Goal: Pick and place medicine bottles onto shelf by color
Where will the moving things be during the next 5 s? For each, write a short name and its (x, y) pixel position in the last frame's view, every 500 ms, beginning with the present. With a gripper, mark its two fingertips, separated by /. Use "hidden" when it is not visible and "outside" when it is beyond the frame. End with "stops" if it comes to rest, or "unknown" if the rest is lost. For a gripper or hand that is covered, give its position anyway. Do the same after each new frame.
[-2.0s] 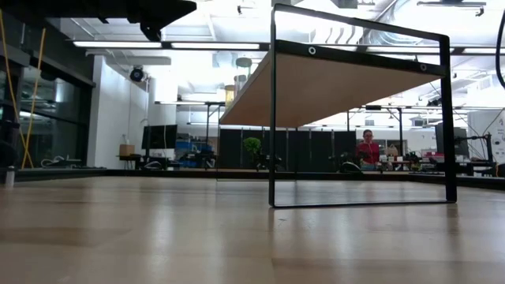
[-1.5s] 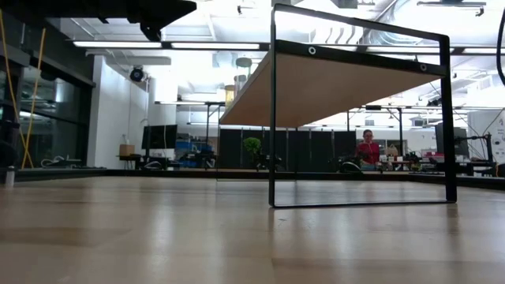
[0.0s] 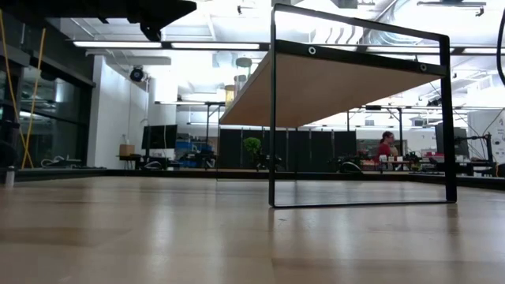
translucent green medicine bottle: hidden hidden hidden hidden hidden hidden (321, 32) (311, 28) (307, 27) (306, 31) (307, 36)
robot's left gripper: (196, 5)/outside (196, 5)/outside (196, 5)/outside (196, 5)/outside (196, 5)/outside outside outside (293, 10)/(293, 10) (302, 13)/(302, 13) (297, 29)/(297, 29) (299, 35)/(299, 35)
robot's right gripper: outside outside outside outside outside (338, 9)/(338, 17) (333, 16)/(331, 25) (333, 2)/(330, 13) (323, 15)/(322, 23) (324, 14)/(322, 22) (317, 9)/(315, 18)

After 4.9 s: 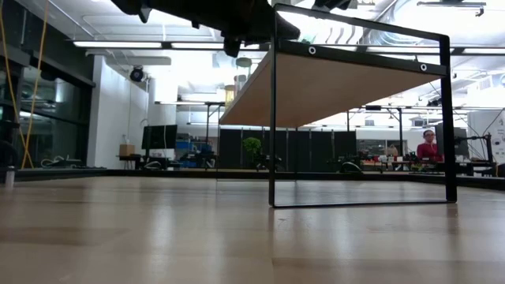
translucent green medicine bottle: (306, 35) (312, 42) (395, 57) (403, 55) (411, 54) (418, 53) (418, 53) (418, 53) (412, 50) (406, 47) (406, 47)
robot's left gripper: (299, 33)/(299, 33) (300, 37)/(300, 37) (278, 26)/(278, 26) outside outside outside outside stops
robot's right gripper: (317, 10)/(316, 18) (309, 4)/(307, 13) (326, 21)/(324, 28) (398, 27)/(397, 35) (423, 43)/(421, 56) (429, 53)/(424, 76) (417, 43)/(406, 68) (420, 42)/(404, 66) (425, 44)/(405, 68) outside/(407, 13) outside

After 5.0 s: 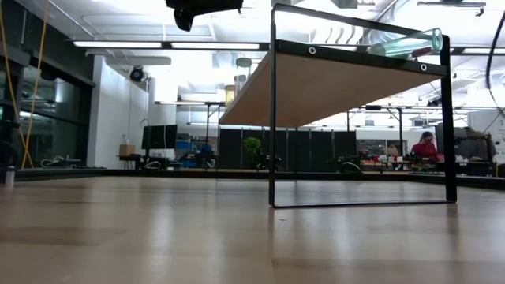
translucent green medicine bottle: (406, 47) (407, 46) (408, 46) (409, 46) (410, 45) (450, 131) (483, 201) stops
robot's right gripper: outside outside (457, 18)/(444, 19) (463, 23)/(456, 24) (459, 14)/(452, 23) (426, 30)/(427, 35) (466, 60)/(455, 60) outside/(500, 89) outside outside outside

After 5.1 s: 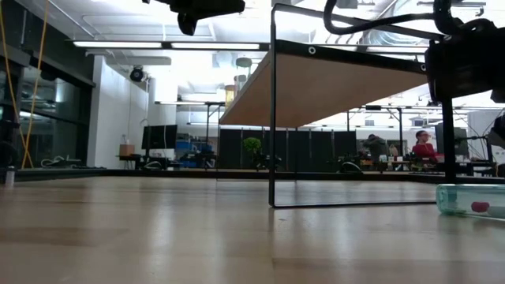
translucent green medicine bottle: (483, 201) (480, 201) (477, 200) (483, 148) (494, 71) hidden (318, 26) (309, 34) (311, 36) (314, 36) (318, 35)
robot's left gripper: (245, 7)/(245, 7) (245, 7)/(245, 7) (245, 7)/(245, 7) (245, 7)/(245, 7) (245, 7)/(245, 7) outside outside outside (314, 16)/(314, 16) (312, 23)/(312, 23) (312, 24)/(312, 24)
robot's right gripper: outside outside outside outside outside outside (331, 33)/(330, 40) (327, 37)/(326, 43) (330, 35)/(328, 41) (321, 16)/(320, 23) (317, 10)/(315, 18)

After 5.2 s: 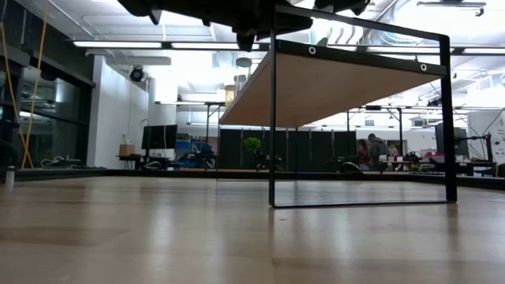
robot's left gripper: (312, 23)/(312, 23) (280, 7)/(280, 7) outside outside outside outside outside outside outside outside (187, 9)/(185, 4)
robot's right gripper: (314, 9)/(313, 17) (309, 18)/(309, 24) (301, 52)/(305, 59) (297, 56)/(301, 63) (292, 65)/(296, 72) (296, 69)/(300, 75) (294, 67)/(302, 78) (326, 20)/(332, 30) outside/(352, 15) stops

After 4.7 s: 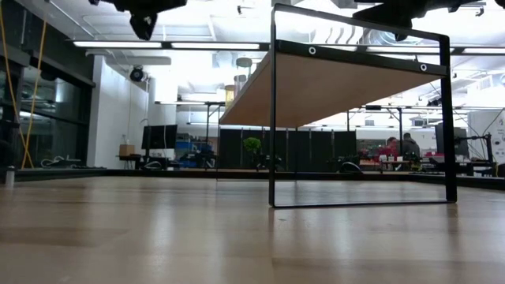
translucent pink medicine bottle: hidden hidden hidden hidden hidden hidden hidden (16, 129) (203, 1) (213, 35) (223, 77)
robot's left gripper: outside (177, 4)/outside (96, 61)/(56, 15) (33, 102)/(15, 91) outside outside outside (19, 133)/(7, 131) outside (207, 31)/(211, 27) (218, 74)/(221, 73)

